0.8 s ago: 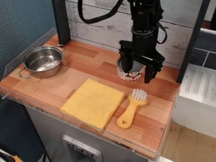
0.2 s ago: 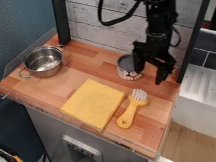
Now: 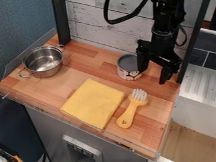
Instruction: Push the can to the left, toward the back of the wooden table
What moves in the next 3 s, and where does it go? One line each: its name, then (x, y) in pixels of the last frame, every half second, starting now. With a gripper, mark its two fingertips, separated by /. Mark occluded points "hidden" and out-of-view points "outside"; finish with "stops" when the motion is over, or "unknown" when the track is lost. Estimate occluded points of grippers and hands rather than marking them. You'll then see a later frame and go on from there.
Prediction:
red and white can: (130, 67) (130, 67) (127, 66) (117, 64) (112, 61) (107, 59) (103, 56)
robot gripper: (141, 72)/(161, 84) (142, 75)/(162, 86) (140, 76)/(161, 85) (129, 79)/(150, 87) (123, 75)/(143, 82) (116, 70)/(137, 77) (109, 66)/(130, 72)

